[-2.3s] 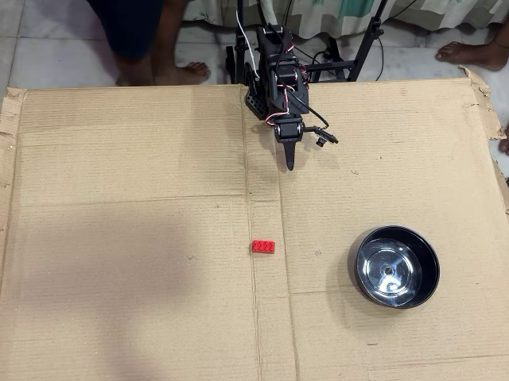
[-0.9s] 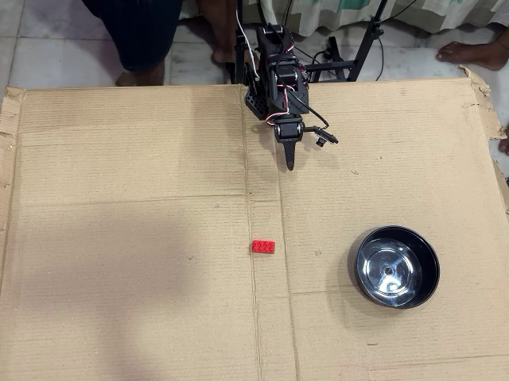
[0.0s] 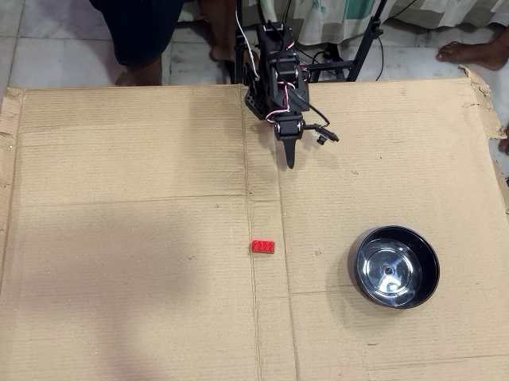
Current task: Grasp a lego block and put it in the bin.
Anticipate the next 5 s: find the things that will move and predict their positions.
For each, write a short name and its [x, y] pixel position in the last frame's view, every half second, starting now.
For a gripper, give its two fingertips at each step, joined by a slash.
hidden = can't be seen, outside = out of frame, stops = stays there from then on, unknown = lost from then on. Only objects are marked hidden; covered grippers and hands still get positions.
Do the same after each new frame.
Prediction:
gripper: [290, 169]/[290, 169] [300, 168]/[299, 168] [302, 190]/[302, 190] [282, 216]/[286, 227] [262, 220]/[263, 238] [251, 214]/[249, 234] [263, 223]/[261, 243] [263, 237]/[260, 257] [259, 233]/[255, 252] [260, 226]/[254, 253] [260, 226]/[255, 250]

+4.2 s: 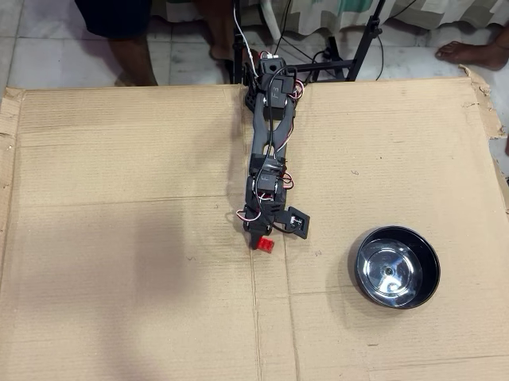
red lego block: [262, 244] [263, 242] [264, 241] [266, 241] [270, 242] stops
gripper: [259, 229]/[255, 248] [260, 226]/[254, 254] [260, 226]/[255, 247] [259, 230]/[257, 241] [258, 236]/[253, 261] [263, 235]/[257, 270] [258, 226]/[250, 262] [258, 223]/[251, 259] [267, 203]/[261, 241] [274, 221]/[271, 258] [274, 229]/[268, 255]

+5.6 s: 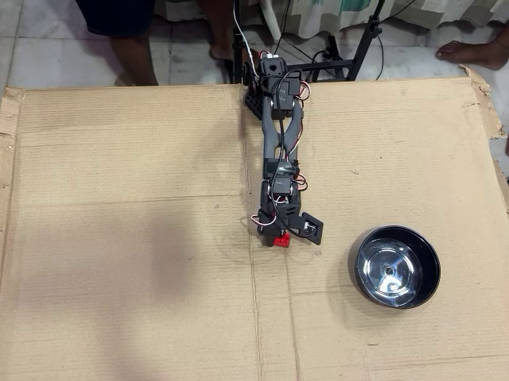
red lego block: [278, 240] [316, 238] [354, 237] [401, 233] [415, 249] [411, 267] stops
gripper: [272, 236]/[270, 245] [277, 237]/[276, 245] [328, 239]/[330, 246] [394, 238]/[398, 242] [401, 244]/[414, 254] [356, 230]/[367, 251] [294, 205]/[298, 228] [290, 173]/[294, 189] [292, 164]/[297, 170] [291, 171]/[296, 178] [288, 171]/[292, 176]

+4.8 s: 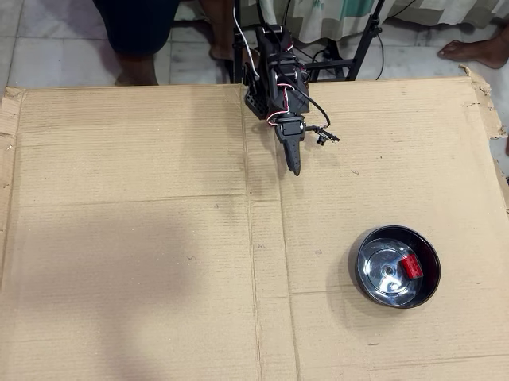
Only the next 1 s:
gripper: [290, 172]/[296, 179] [287, 170]/[288, 170] [287, 170]/[287, 170]

